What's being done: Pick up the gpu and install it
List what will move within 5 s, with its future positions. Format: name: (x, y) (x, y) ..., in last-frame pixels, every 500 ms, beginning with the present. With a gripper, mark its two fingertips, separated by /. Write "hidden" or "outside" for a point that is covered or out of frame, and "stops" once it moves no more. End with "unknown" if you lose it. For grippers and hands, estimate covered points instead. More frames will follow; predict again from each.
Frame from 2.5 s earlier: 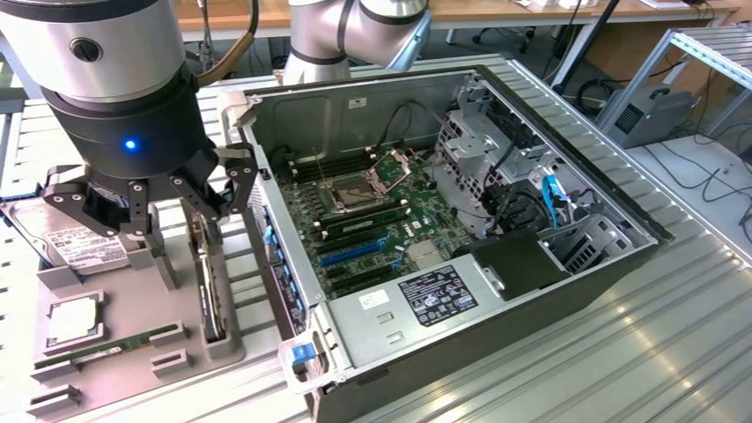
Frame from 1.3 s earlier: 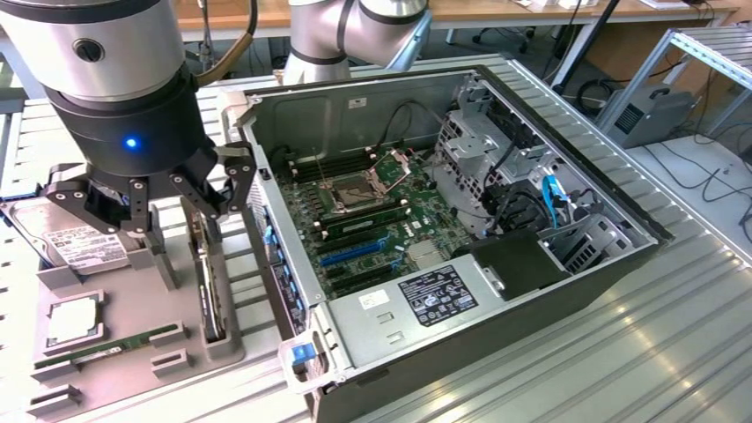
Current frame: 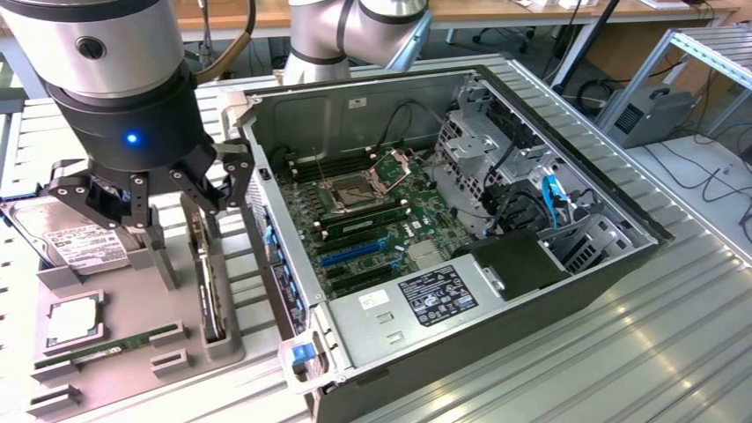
gripper: (213, 232)/(163, 242) (213, 231)/(163, 241) (213, 230)/(163, 239) (213, 229)/(163, 238) (212, 228)/(163, 237) (212, 227)/(164, 237) (212, 227)/(164, 236) (212, 226)/(164, 235) (211, 223)/(164, 232) (210, 218)/(164, 227) (210, 216)/(165, 224)

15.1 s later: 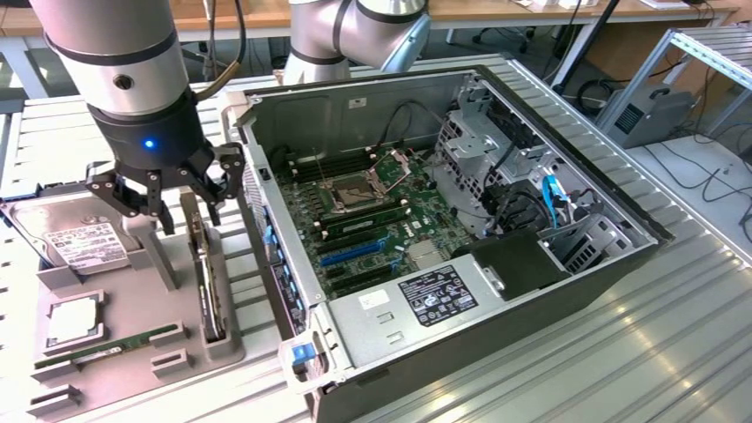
gripper: (211, 221)/(170, 229) (212, 222)/(170, 230) (212, 223)/(171, 230) (212, 223)/(171, 230) (212, 221)/(171, 229) (213, 220)/(171, 227) (213, 220)/(172, 228) (214, 224)/(172, 232) (216, 230)/(174, 238) (217, 236)/(175, 244) (219, 242)/(176, 251)

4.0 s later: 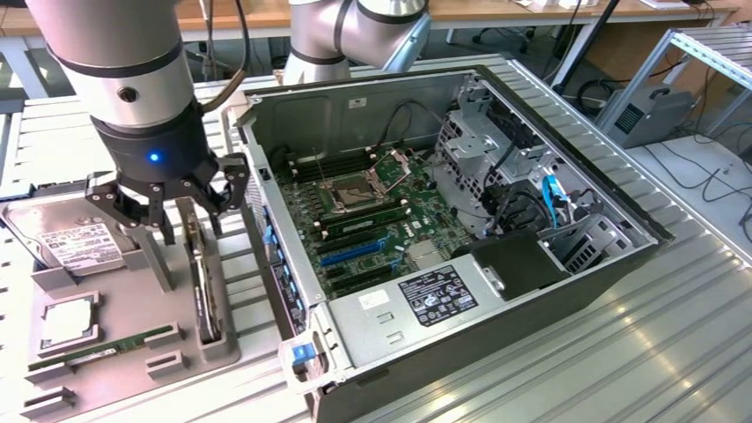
gripper: (216, 230)/(174, 238) (217, 236)/(175, 244) (219, 242)/(176, 251) (220, 247)/(177, 256) (221, 251)/(178, 260) (222, 255)/(180, 264) (223, 259)/(181, 268) (224, 263)/(182, 272) stops

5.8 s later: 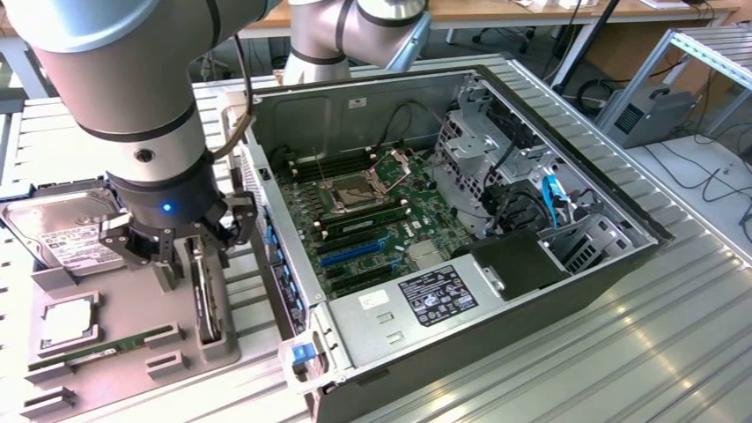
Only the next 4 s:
gripper: (223, 263)/(182, 272) (221, 263)/(180, 272) (220, 265)/(179, 274) (220, 268)/(180, 276) (221, 269)/(181, 278) (221, 271)/(181, 280) (221, 271)/(181, 280) (217, 273)/(186, 280) (210, 275)/(194, 278)

